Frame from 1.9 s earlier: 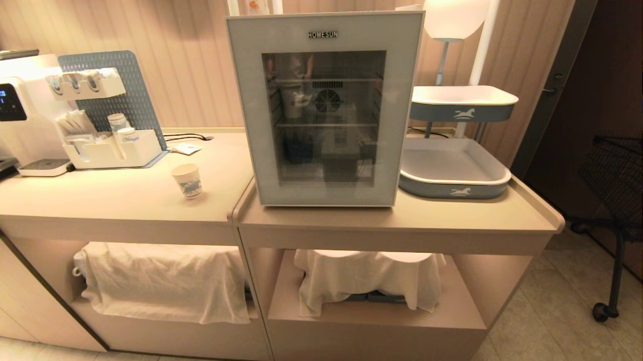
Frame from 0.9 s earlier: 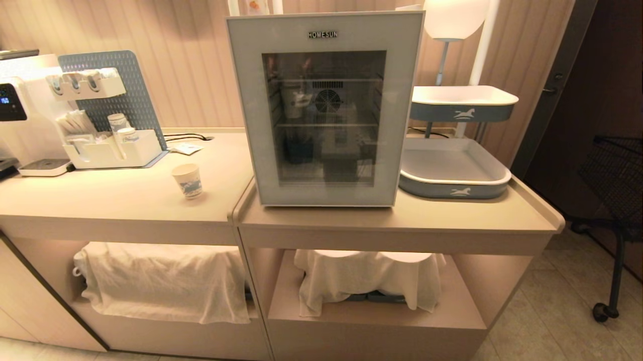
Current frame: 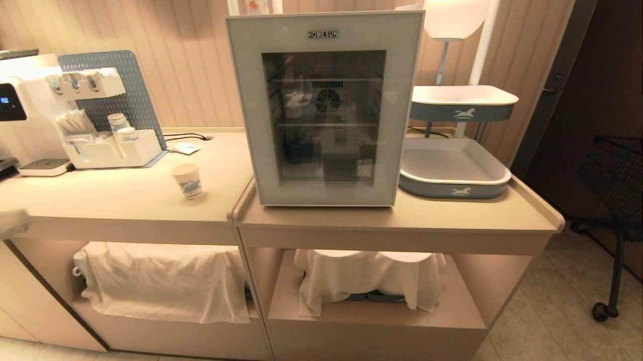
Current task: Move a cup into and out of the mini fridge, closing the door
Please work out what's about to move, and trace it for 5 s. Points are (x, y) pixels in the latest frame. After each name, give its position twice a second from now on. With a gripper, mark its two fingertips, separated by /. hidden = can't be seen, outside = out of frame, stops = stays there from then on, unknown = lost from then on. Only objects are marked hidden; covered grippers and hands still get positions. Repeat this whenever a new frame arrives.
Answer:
robot's left gripper: (32, 202)/(33, 201) (141, 128)/(143, 127) (181, 134)/(183, 133) (185, 129)/(186, 128) (190, 134)/(191, 133) (199, 128)/(200, 127) (205, 124)/(206, 123) (187, 125)/(187, 124) (179, 127)/(179, 126) (177, 128)/(177, 127) (207, 134)/(208, 134)

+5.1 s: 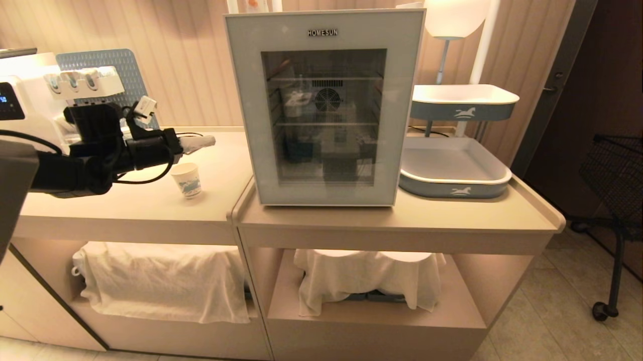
robot's left gripper: (213, 135)/(213, 135) (228, 124)/(228, 124) (229, 127)/(229, 126) (225, 125)/(228, 121) (222, 132)/(231, 126) (224, 127)/(234, 122) (234, 126)/(246, 123) (245, 131)/(257, 128) (251, 129)/(264, 129) (254, 132)/(267, 133) (255, 138)/(268, 138)

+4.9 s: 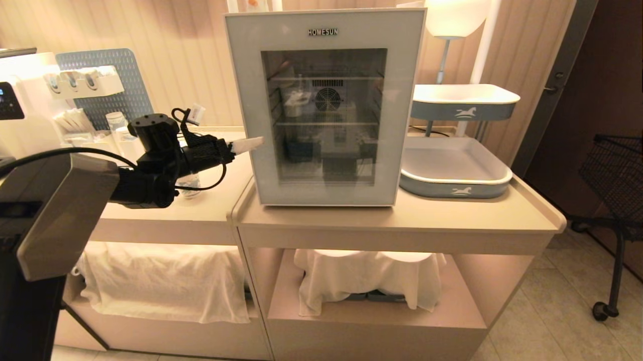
glass mini fridge door: (325, 110) (325, 109) (323, 110) (321, 113) (320, 116) (320, 117) (320, 117) (320, 117) (320, 117) (320, 121) (325, 126)
robot's left gripper: (255, 137)/(268, 137) (254, 138)/(266, 137) (250, 140)/(262, 138) (243, 144)/(255, 140) (222, 152)/(233, 152) (180, 148)/(189, 152) (188, 143)/(188, 144) (218, 148)/(220, 148) (245, 150)/(246, 150) (259, 148)/(261, 148) (283, 146)/(284, 146)

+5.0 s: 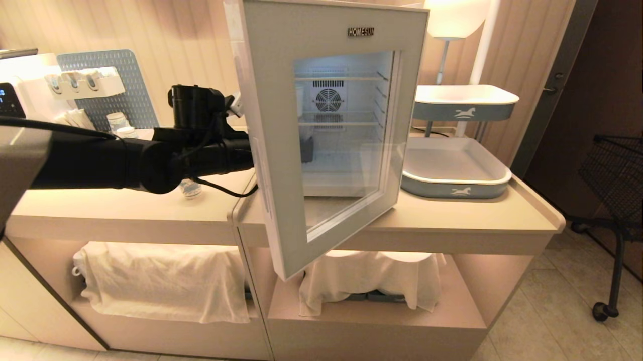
glass mini fridge door: (325, 126) (386, 147) (461, 145) (516, 143) (520, 142) (519, 143) (518, 143) (518, 143) (526, 143) (534, 142) (543, 141)
robot's left gripper: (283, 146)/(284, 146) (345, 136)/(347, 136) (289, 138)/(290, 138) (183, 168)/(185, 168) (65, 272)/(68, 273) outside outside outside stops

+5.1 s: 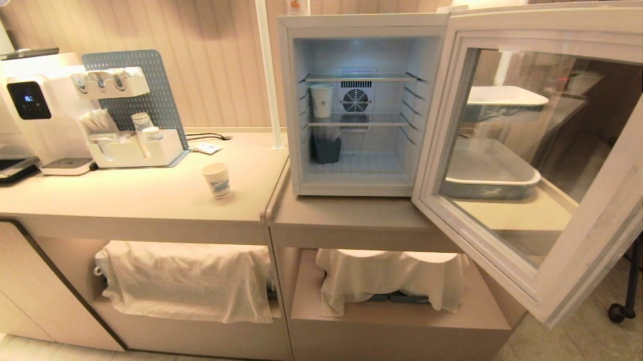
glass mini fridge door: (545, 140) (562, 141) (578, 141) (593, 141) (607, 147) (621, 165) (631, 185) (639, 194) (641, 199) hidden hidden

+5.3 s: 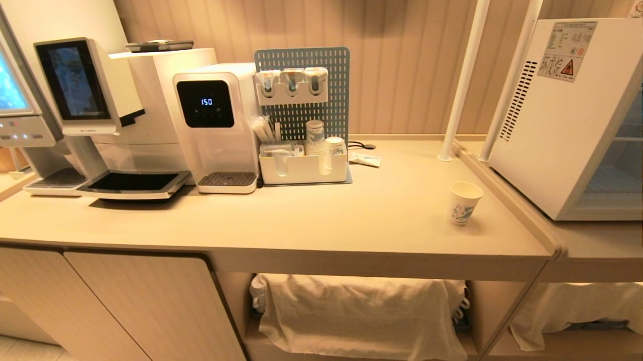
robot's right gripper: outside outside (640, 271)/(642, 271) (528, 250)/(529, 250) (517, 240)/(518, 239) (511, 266)/(512, 266) (486, 234)/(487, 234) (475, 229)/(476, 229) (473, 227)/(474, 227) (471, 219)/(479, 219) (461, 218)/(489, 217)

